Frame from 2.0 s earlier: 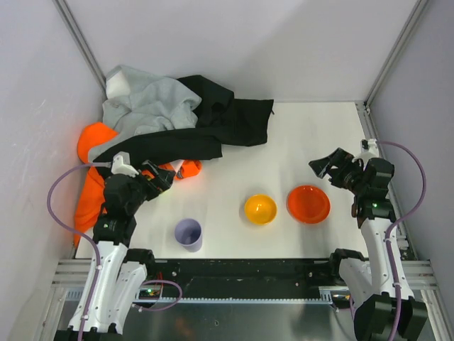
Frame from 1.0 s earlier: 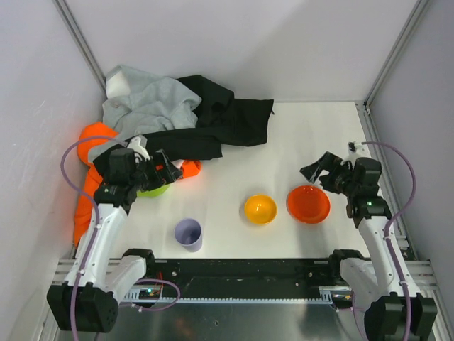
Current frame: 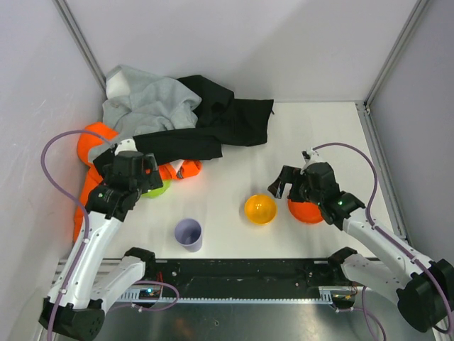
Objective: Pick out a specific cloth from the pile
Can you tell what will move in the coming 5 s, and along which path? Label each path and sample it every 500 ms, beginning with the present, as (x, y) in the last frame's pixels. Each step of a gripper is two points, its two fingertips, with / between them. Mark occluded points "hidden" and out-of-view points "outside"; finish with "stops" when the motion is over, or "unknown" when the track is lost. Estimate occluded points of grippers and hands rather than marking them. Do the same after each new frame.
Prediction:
orange cloth: (113, 174) (113, 174) (113, 174) (113, 174) (113, 174) (113, 174) (113, 174) (114, 172) (117, 165) (118, 163) (116, 169)
black cloth: (199, 130) (199, 130) (199, 130) (199, 130) (199, 130) (199, 130) (199, 130) (199, 127) (199, 120) stops
grey cloth: (145, 107) (145, 107) (145, 107) (145, 107) (145, 107) (145, 107) (145, 107) (145, 104) (142, 96) (143, 94) (147, 94)
robot's left gripper: (128, 185)/(155, 177) (135, 186)/(162, 181) (152, 179)/(178, 177) (173, 177)/(197, 181) (174, 172)/(198, 177) (173, 165)/(195, 170) (175, 166)/(185, 169) (177, 164)/(178, 164) (162, 135)/(162, 135) (141, 124)/(141, 124) (137, 141)/(138, 140)
robot's right gripper: (269, 187)/(290, 190) (270, 186)/(291, 189) (272, 185)/(293, 188) (279, 185)/(300, 189) (280, 186)/(301, 190) (277, 186)/(298, 190) (276, 185)/(296, 189) (275, 184)/(295, 188) stops

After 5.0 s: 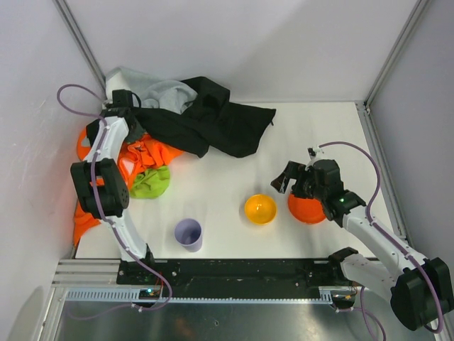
orange cloth: (116, 169) (114, 170) (116, 169) (117, 168) (116, 170) (115, 170) (115, 170) (118, 166) (128, 154) (129, 154) (128, 158)
pale pink cloth: hidden hidden hidden hidden hidden hidden hidden hidden (168, 131) (165, 130) (155, 133)
robot's left gripper: (137, 141)/(137, 141) (137, 145)/(139, 143) (123, 156)/(142, 143) (125, 164)/(147, 151) (138, 169)/(162, 163) (138, 168)/(161, 164) (147, 164)/(152, 163) (146, 156)/(148, 156) (134, 129)/(136, 129) (131, 132)/(133, 132) (123, 150)/(125, 149)
robot's right gripper: (272, 183)/(292, 186) (273, 182)/(292, 186) (275, 182)/(294, 185) (274, 184)/(293, 187) (273, 186)/(292, 188) (270, 187)/(289, 190) (265, 188)/(284, 190) (260, 188)/(280, 190) (251, 184)/(270, 185) (229, 177)/(248, 176) (203, 173)/(221, 172)

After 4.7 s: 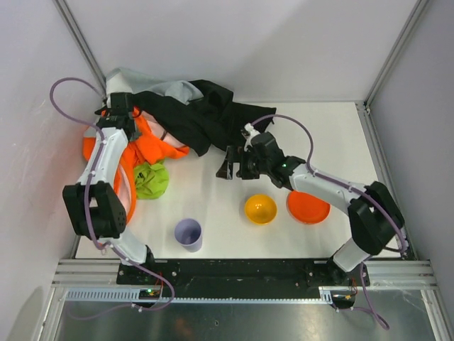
lime green cloth: (150, 179) (150, 181) (150, 181) (150, 181) (150, 181) (149, 181) (150, 181) (154, 179) (160, 174) (166, 167) (173, 159)
orange cloth: (129, 156) (128, 161) (128, 161) (128, 161) (128, 161) (128, 161) (128, 161) (130, 161) (134, 164) (139, 164) (145, 161)
pale pink cloth: (160, 131) (150, 134) (150, 134) (150, 134) (150, 134) (150, 134) (150, 134) (150, 133) (149, 129) (148, 126) (147, 124)
robot's left gripper: (127, 140)/(129, 139) (124, 151)/(126, 150) (124, 151)/(126, 150) (125, 151)/(126, 150) (125, 151)/(126, 150) (125, 151)/(126, 150) (125, 151)/(126, 150) (126, 151)/(127, 150) (129, 152)/(130, 151) (133, 152)/(134, 151) (135, 152)/(136, 151)
robot's right gripper: (218, 175)/(236, 174) (195, 175)/(213, 175) (173, 178)/(190, 178) (164, 184)/(182, 186) (158, 185)/(173, 190) (156, 187)/(162, 189) (158, 188)/(158, 188) (166, 186)/(166, 186) (172, 178)/(172, 178) (179, 168)/(179, 168) (187, 156)/(187, 156)

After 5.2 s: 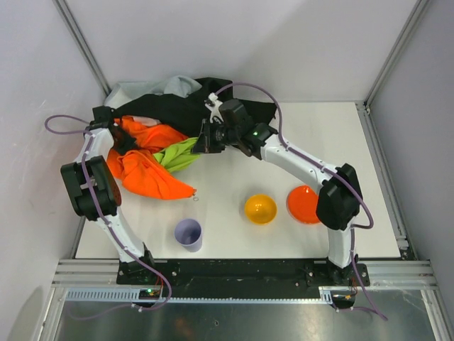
lime green cloth: (177, 155) (185, 152) (210, 154) (225, 150) (230, 145) (237, 137) (248, 130) (278, 120) (317, 105) (337, 108) (342, 111)
orange cloth: (148, 159) (148, 159) (149, 170) (156, 174) (156, 175) (157, 176) (157, 176) (156, 176) (153, 176) stops
pale pink cloth: (146, 123) (146, 123) (155, 131) (159, 133) stops
robot's left gripper: (136, 152)/(137, 150) (137, 152)/(138, 151) (134, 156)/(135, 155) (134, 157)/(135, 155) (134, 157)/(136, 155) (125, 155)/(140, 137) (133, 156)/(148, 140) (144, 160)/(161, 150) (159, 169)/(182, 166) (146, 168)/(174, 169) (143, 168)/(171, 168)
robot's right gripper: (193, 150)/(193, 150) (205, 138)/(205, 138) (229, 111)/(229, 111) (241, 99)/(241, 99) (244, 82)/(244, 82) (244, 78)/(244, 78) (259, 74)/(259, 74) (293, 60)/(293, 60) (337, 43)/(337, 43) (367, 39)/(367, 39) (373, 45)/(373, 45)

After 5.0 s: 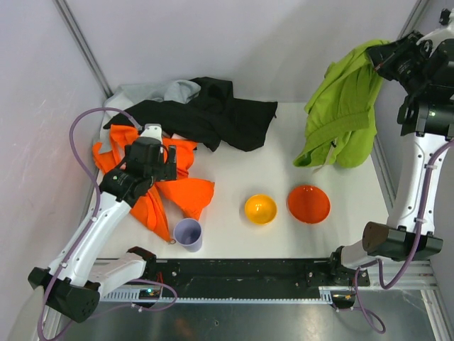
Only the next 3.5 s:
lime green cloth: (343, 112) (333, 133) (325, 147) (324, 148) (324, 147) (326, 147) stops
robot's left gripper: (144, 168)/(171, 168) (152, 166)/(179, 165) (157, 161)/(183, 158) (155, 154)/(182, 152) (155, 155)/(182, 153) (156, 163)/(182, 161) (158, 170)/(184, 169) (157, 178)/(183, 179)
robot's right gripper: (372, 47)/(372, 47) (347, 112)/(347, 112) (325, 155)/(325, 155) (321, 162)/(321, 162) (320, 150)/(334, 159) (314, 140)/(334, 150) (294, 149)/(316, 156) (299, 164)/(322, 170)

